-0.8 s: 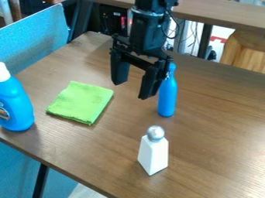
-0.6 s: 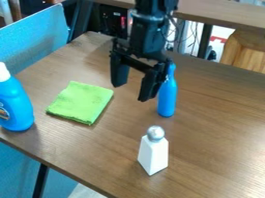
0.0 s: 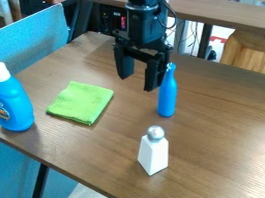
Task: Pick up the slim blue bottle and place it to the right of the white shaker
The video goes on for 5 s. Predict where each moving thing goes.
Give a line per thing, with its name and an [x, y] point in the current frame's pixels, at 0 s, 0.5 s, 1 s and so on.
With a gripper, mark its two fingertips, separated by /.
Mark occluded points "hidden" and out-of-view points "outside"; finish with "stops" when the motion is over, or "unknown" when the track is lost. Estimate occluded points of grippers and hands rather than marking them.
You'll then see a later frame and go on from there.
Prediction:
slim blue bottle: [168, 92] [168, 92] [168, 92] [168, 92] [168, 92] [168, 92] [168, 93] [192, 79] [227, 86] [245, 133] [241, 147]
black robot gripper: [125, 78]/[149, 91] [135, 65]/[158, 77] [139, 68]/[161, 79] [142, 71]/[164, 82] [147, 72]/[168, 82] [155, 76]/[172, 84] [161, 80]/[172, 85] [185, 64]/[195, 70] [219, 68]/[231, 76] [239, 113]/[252, 123] [237, 126]/[248, 138]

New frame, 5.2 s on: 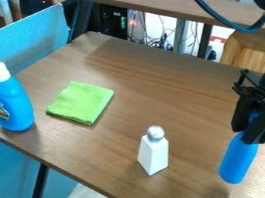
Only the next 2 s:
slim blue bottle: [240, 151] [236, 169] [235, 169] [236, 169] [237, 168]
black robot gripper: [237, 131]/[247, 143] [228, 151]/[238, 164] [222, 149]/[236, 169] [208, 131]/[230, 157] [189, 106]/[217, 130]

